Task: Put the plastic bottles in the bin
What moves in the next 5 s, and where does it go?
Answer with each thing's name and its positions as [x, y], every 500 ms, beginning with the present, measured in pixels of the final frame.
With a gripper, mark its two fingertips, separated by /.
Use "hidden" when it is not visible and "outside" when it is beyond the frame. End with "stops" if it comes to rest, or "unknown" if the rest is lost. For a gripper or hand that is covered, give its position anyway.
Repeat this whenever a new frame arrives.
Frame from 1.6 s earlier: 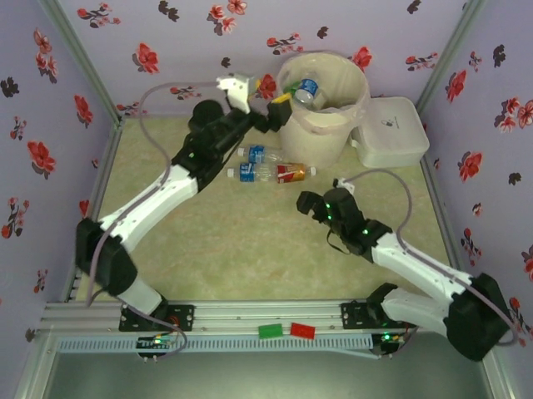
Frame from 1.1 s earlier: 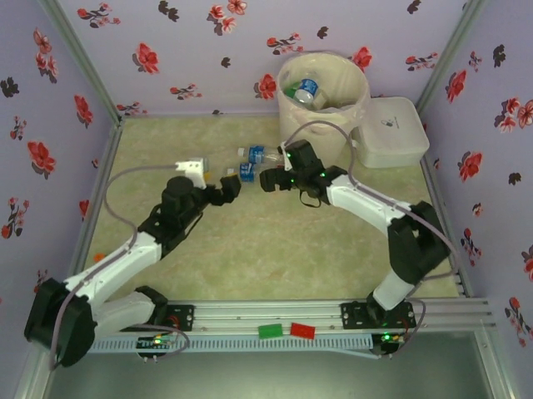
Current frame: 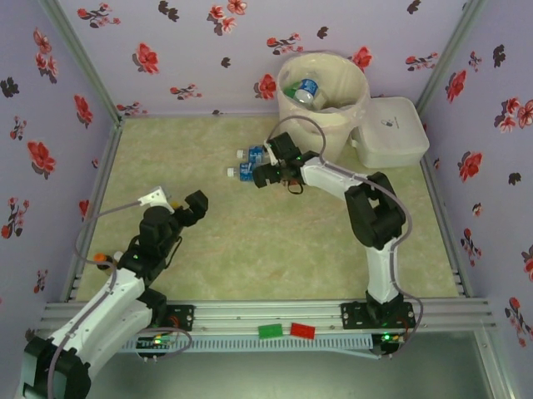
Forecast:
orange tea bottle with red label: [295, 173] [295, 173] [295, 174] [300, 179] [309, 188] [330, 188] [351, 142] [347, 88] [333, 90] [327, 103] [327, 103]
robot's left gripper: [177, 203]/[200, 192] [183, 202]/[205, 191] [188, 205]/[209, 194] [184, 207]/[207, 198] [184, 207]/[207, 199] [186, 207]/[209, 198] [198, 203]/[220, 195] [196, 205]/[218, 200] [193, 211]/[216, 207] [197, 196]/[222, 195] [222, 165]/[246, 171]
robot's right gripper: [260, 177]/[285, 169] [277, 192]/[304, 188] [285, 174]/[311, 184] [294, 171]/[317, 185] [302, 181]/[316, 192] [315, 194]/[329, 202] [351, 153]/[368, 160] [337, 88]/[355, 93] [326, 84]/[352, 92] [327, 92]/[358, 100] [296, 179]/[323, 184]

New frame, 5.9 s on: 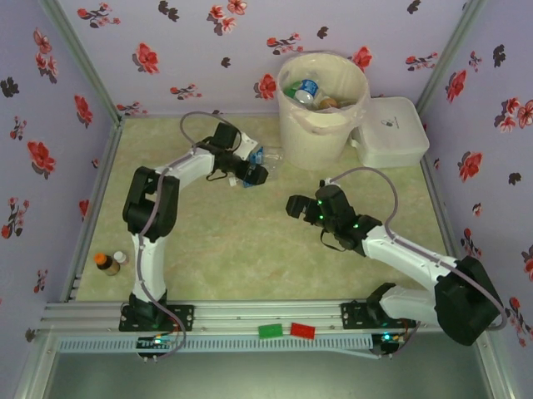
clear water bottle with blue label: [254, 174] [264, 187] [265, 188] [268, 186] [271, 185] [284, 183] [310, 162] [337, 140] [339, 126] [336, 115] [332, 104]
robot's left gripper: [246, 168]/[265, 177] [251, 186]/[270, 199] [257, 192]/[269, 201] [258, 204]/[268, 211] [269, 192]/[279, 198] [277, 199]/[286, 206] [272, 196]/[287, 208] [235, 187]/[259, 194] [212, 200]/[237, 201] [202, 208]/[227, 209] [199, 193]/[225, 194]
robot's right gripper: [292, 202]/[318, 210] [293, 202]/[318, 209] [293, 201]/[319, 209] [293, 194]/[317, 204] [276, 183]/[295, 190] [276, 182]/[290, 187] [279, 183]/[290, 187] [332, 144]/[346, 151] [342, 52]/[357, 59] [327, 78]/[343, 86] [332, 64]/[360, 77]

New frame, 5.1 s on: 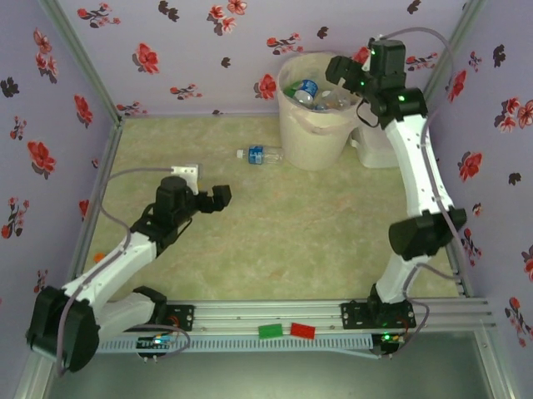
clear water bottle with blue label: [262, 155] [262, 155] [262, 155] [264, 158] [267, 166] [270, 173] [272, 177] [274, 179] [280, 186] [283, 194] [283, 195]
robot's left gripper: [200, 185]/[226, 186] [219, 136]/[244, 138] [247, 130]/[265, 132] [255, 146]/[272, 149] [251, 174]/[268, 178] [254, 180]/[273, 187] [264, 187]/[275, 192] [265, 191]/[277, 195] [272, 200]/[282, 204] [278, 209]/[288, 213] [275, 208]/[289, 214]
robot's right gripper: [334, 68]/[363, 80] [320, 140]/[351, 146] [316, 190]/[343, 197] [316, 200]/[342, 210] [318, 201]/[343, 211] [318, 201]/[343, 210] [319, 201]/[342, 212] [301, 193]/[321, 206] [288, 184]/[304, 195] [284, 184]/[295, 192] [284, 184]/[292, 190]

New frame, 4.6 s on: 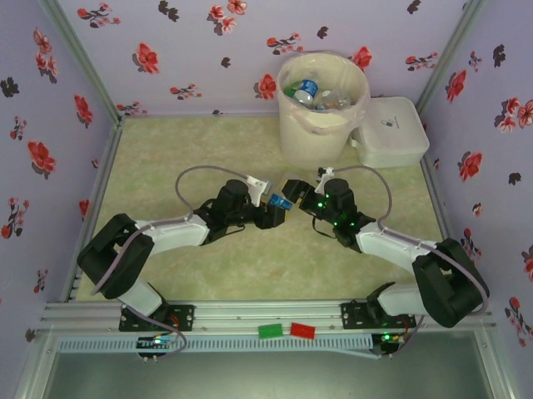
clear water bottle with blue label: [284, 195] [282, 195] [298, 172] [314, 141] [336, 82] [334, 79] [332, 89] stops
robot's left gripper: [277, 209]/[288, 213] [274, 207]/[292, 216] [254, 203]/[275, 212] [201, 195]/[225, 190] [198, 210]/[221, 203] [196, 213]/[220, 205] [194, 215]/[218, 207] [174, 200]/[201, 192] [147, 196]/[177, 188] [140, 193]/[170, 187] [145, 192]/[175, 189]
robot's right gripper: [284, 185]/[294, 192] [285, 184]/[292, 190] [292, 182]/[302, 187] [320, 118]/[332, 123] [345, 55]/[359, 62] [338, 61]/[351, 69] [332, 66]/[357, 81] [358, 65]/[390, 77] [366, 174]/[397, 185] [359, 192]/[389, 198] [362, 187]/[391, 193]

